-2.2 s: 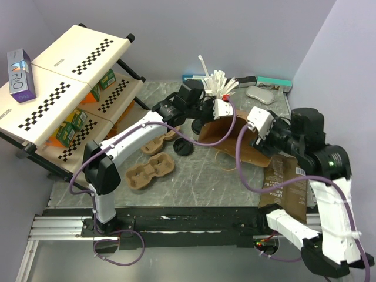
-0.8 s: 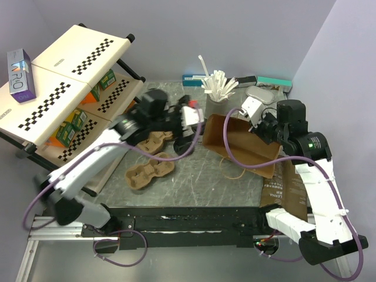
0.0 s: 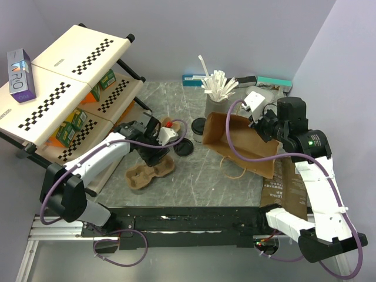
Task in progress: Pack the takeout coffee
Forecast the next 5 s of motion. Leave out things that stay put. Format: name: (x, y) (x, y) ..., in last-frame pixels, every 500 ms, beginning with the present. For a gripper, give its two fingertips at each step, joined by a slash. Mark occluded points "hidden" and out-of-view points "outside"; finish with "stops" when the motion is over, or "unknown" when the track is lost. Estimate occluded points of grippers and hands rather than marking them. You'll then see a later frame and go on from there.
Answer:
cardboard cup carrier: (150, 171) (150, 171) (150, 171) (150, 171) (150, 171) (148, 174) (150, 166) (162, 132) (198, 124) (222, 120) (226, 121)
robot's left gripper: (149, 153)/(156, 164) (145, 162)/(152, 173) (146, 164)/(153, 174) (147, 166)/(152, 174) (147, 166)/(152, 173) (146, 169)/(150, 174) (147, 171)/(149, 177) (161, 126)/(164, 134) (202, 118)/(203, 128) (214, 117)/(215, 128) (224, 118)/(225, 129)
robot's right gripper: (256, 125)/(256, 125) (256, 125)/(256, 125) (257, 124)/(257, 124) (257, 124)/(257, 124) (257, 123)/(257, 123) (257, 122)/(257, 122) (256, 126)/(256, 126) (254, 134)/(254, 134) (253, 128)/(253, 128) (252, 133)/(252, 133) (253, 132)/(253, 132)

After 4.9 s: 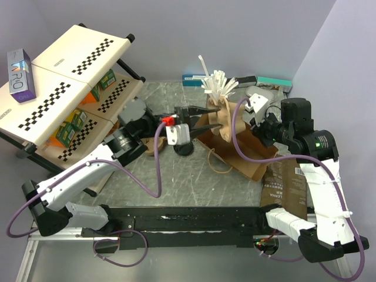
brown paper bag: (237, 146) (238, 145) (239, 144) (238, 144) (239, 146) (239, 151) (239, 158) (238, 168) (238, 168) (237, 165) (236, 163)
cardboard cup carrier: (226, 119) (226, 124) (226, 130) (227, 137) (231, 144) (239, 151) (246, 162) hidden hidden hidden (234, 159)
robot's left gripper: (220, 112)/(221, 123) (222, 121)/(224, 131) (220, 125)/(221, 135) (221, 131)/(221, 140) (229, 142)/(225, 149) (234, 147)/(230, 154) (243, 157)/(238, 164) (235, 158)/(232, 165) (233, 155)/(232, 162) (232, 157)/(231, 164) (230, 159)/(229, 166)
robot's right gripper: (253, 132)/(253, 132) (254, 132)/(254, 132) (253, 130)/(253, 130) (252, 128)/(252, 128) (251, 132)/(251, 132) (249, 137)/(249, 137) (255, 145)/(255, 145) (252, 152)/(252, 152) (250, 153)/(250, 153) (251, 149)/(251, 149) (251, 147)/(251, 147)

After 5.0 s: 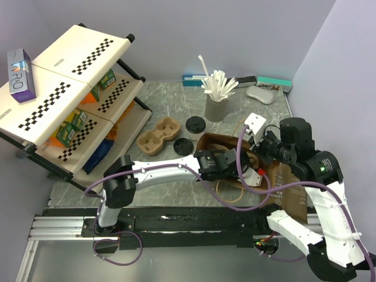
brown paper bag: (236, 163) (238, 169) (239, 174) (239, 175) (239, 176) (239, 175) (240, 173) (240, 173) (240, 173) stops
robot's left gripper: (231, 159)/(229, 166) (231, 159)/(229, 166) (231, 162)/(229, 168) (229, 165)/(228, 171) (233, 162)/(232, 169) (232, 158)/(231, 164) (232, 156)/(231, 162) (230, 156)/(230, 162) (229, 153)/(230, 163) (229, 152)/(230, 169) (229, 155)/(230, 174)
robot's right gripper: (251, 146)/(251, 146) (252, 151)/(252, 151) (250, 157)/(250, 157) (250, 153)/(250, 153) (247, 159)/(247, 159) (245, 160)/(245, 160) (245, 158)/(245, 158) (244, 156)/(244, 156) (242, 155)/(242, 155) stops

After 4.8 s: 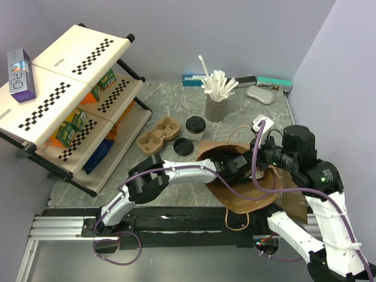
brown paper bag: (239, 176) (238, 176) (236, 172) (234, 165) (233, 162) (234, 160) (234, 155) (236, 151) (238, 148) (243, 145) (244, 145)
robot's left gripper: (229, 153)/(230, 172) (228, 156)/(230, 176) (230, 157)/(232, 177) (233, 160)/(234, 176) (237, 168)/(237, 173) (239, 176)/(239, 176) (247, 168)/(247, 168) (243, 158)/(243, 164) (212, 121)/(218, 148) (188, 106)/(198, 126) (195, 109)/(199, 128)
robot's right gripper: (242, 153)/(242, 153) (242, 152)/(242, 152) (244, 149)/(244, 149) (245, 149)/(245, 149) (245, 149)/(245, 149) (248, 146)/(248, 146) (248, 146)/(248, 146) (248, 145)/(248, 145) (249, 142)/(249, 142) (257, 137)/(257, 137) (257, 138)/(257, 138)

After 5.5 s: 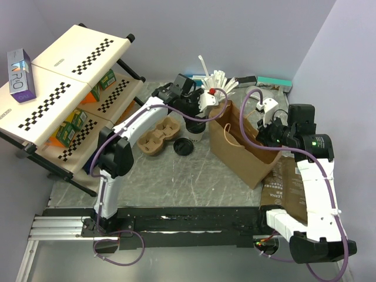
white lidded coffee cup: (196, 129) (196, 129) (196, 129) (195, 128) (194, 126) (194, 144) (203, 161) (206, 163) (204, 163) (201, 163) (197, 163)
loose black lid: (183, 147) (183, 147) (183, 147) (183, 147) (183, 147) (179, 150) (173, 151) hidden hidden hidden hidden
robot's left gripper: (198, 109)/(201, 127) (196, 112)/(199, 129) (197, 113)/(199, 130) (196, 113)/(199, 130) (196, 117)/(198, 127) (191, 121)/(191, 121) (181, 132)/(187, 149) (187, 153)/(194, 172) (195, 160)/(199, 178) (194, 162)/(198, 178) (190, 159)/(194, 172)
robot's right gripper: (257, 138)/(257, 138) (256, 138)/(256, 138) (257, 137)/(257, 137) (256, 137)/(256, 137) (257, 137)/(257, 137) (259, 135)/(259, 135) (259, 136)/(259, 136) (258, 137)/(263, 134) (267, 123)/(286, 110) (240, 156)/(243, 146) (220, 166)/(221, 159)

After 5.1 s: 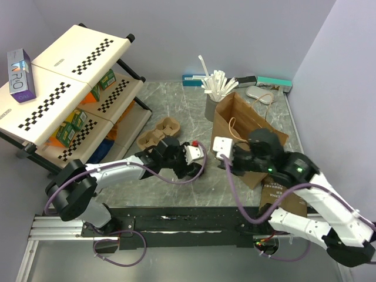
white lidded coffee cup: (196, 163) (188, 161) (182, 158) (182, 158) (183, 160) (182, 149) (183, 147) (183, 146) (183, 146) (186, 149) (193, 155)
robot's left gripper: (189, 158)/(193, 171) (178, 151)/(187, 168) (184, 140)/(198, 151) (180, 149)/(194, 159) (183, 154)/(194, 161) (182, 145)/(194, 146) (184, 147)/(194, 141) (183, 146)/(193, 139) stops
robot's right gripper: (217, 166)/(218, 159) (197, 168)/(200, 160) (209, 154)/(214, 143) (215, 154)/(221, 143) (213, 160)/(217, 147) (196, 176)/(194, 158) (178, 169)/(175, 153) (176, 166)/(173, 151) (178, 162)/(174, 148) (176, 155)/(174, 146) (184, 155)/(183, 150)

